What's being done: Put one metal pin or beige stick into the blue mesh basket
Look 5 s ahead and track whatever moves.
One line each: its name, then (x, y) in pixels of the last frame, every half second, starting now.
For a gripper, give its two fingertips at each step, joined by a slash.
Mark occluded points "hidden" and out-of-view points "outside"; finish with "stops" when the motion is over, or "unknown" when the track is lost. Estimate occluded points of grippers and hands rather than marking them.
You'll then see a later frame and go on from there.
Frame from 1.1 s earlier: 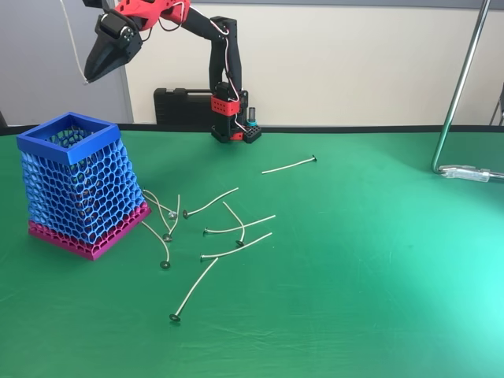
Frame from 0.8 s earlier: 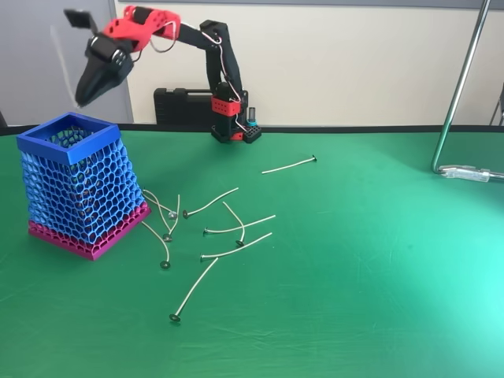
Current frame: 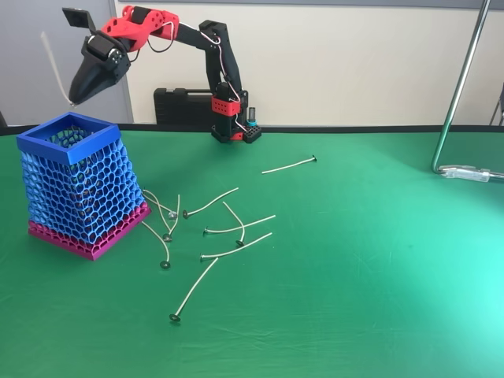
beige wick with metal base: (57, 70) (53, 161) hidden hidden hidden hidden hidden hidden hidden hidden hidden
gripper: (70, 104)/(68, 101) (64, 101)/(57, 91) (99, 87)/(99, 87) (187, 102)/(187, 102) (221, 126)/(221, 126) (228, 145)/(228, 145) (229, 155)/(229, 155) stops

